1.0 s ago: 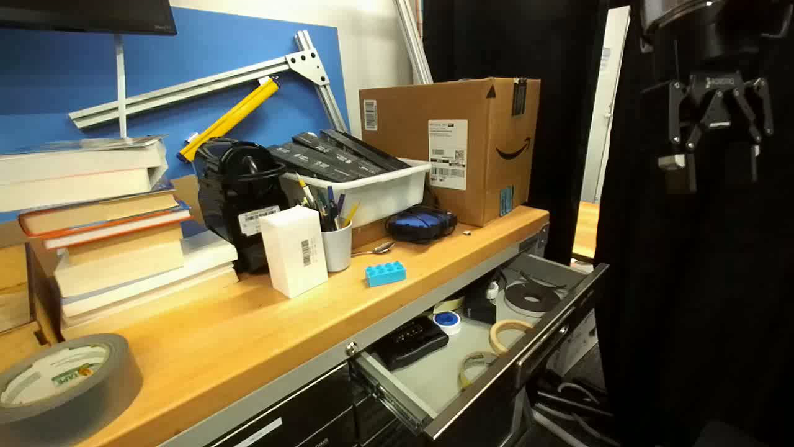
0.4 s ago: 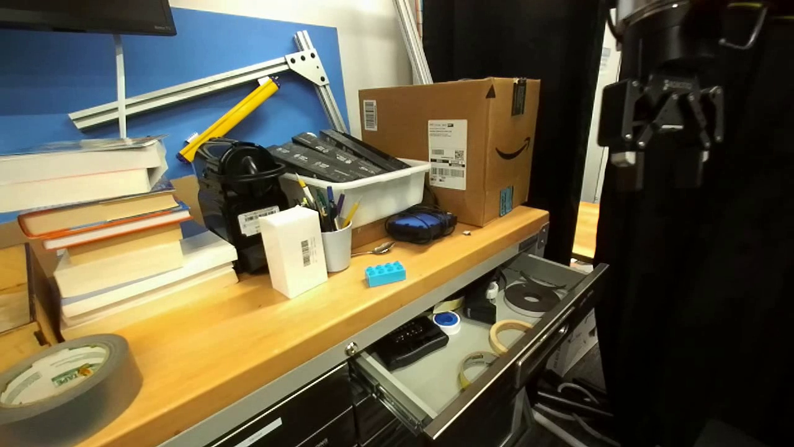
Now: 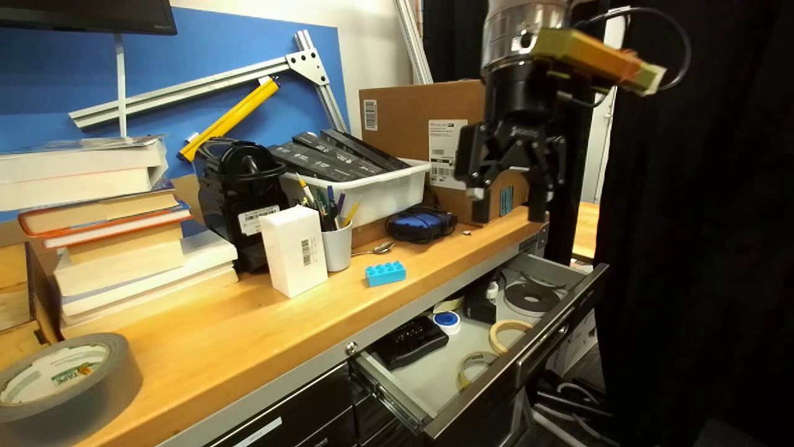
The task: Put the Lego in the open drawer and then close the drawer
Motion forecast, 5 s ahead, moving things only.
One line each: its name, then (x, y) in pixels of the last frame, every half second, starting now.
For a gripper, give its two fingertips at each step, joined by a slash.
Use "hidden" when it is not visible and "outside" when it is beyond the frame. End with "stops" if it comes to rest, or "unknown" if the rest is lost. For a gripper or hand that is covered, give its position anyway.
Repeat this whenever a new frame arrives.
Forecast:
blue Lego brick: (386, 273) (386, 273) (386, 273) (394, 272) (403, 271) (416, 279) (451, 318) (472, 342) (466, 335) (464, 333) (451, 325)
gripper: (536, 222)/(484, 224) (452, 266)/(404, 277) (410, 261)/(365, 269) (405, 261)/(361, 269) (411, 268)/(374, 276) (434, 269)/(401, 276) (490, 290)/(455, 295) (508, 310)/(459, 314) (580, 306)/(529, 320) (619, 350)/(568, 373) (599, 357)/(548, 376)

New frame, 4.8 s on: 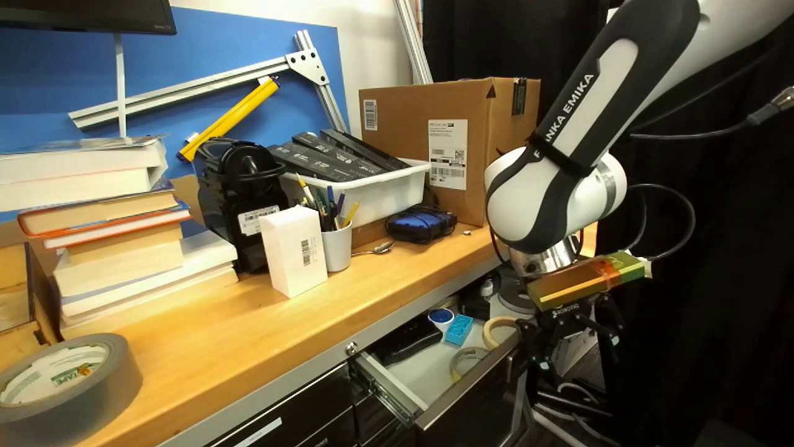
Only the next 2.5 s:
blue Lego brick: (458, 329) (442, 321) (424, 330) hidden hidden hidden
black-fronted metal drawer: (473, 345) (458, 344) (444, 341) stops
gripper: (612, 361)/(559, 381) (582, 353)/(532, 371) (543, 347)/(495, 365) (495, 340)/(450, 353) (492, 335)/(446, 347) (486, 311)/(437, 329)

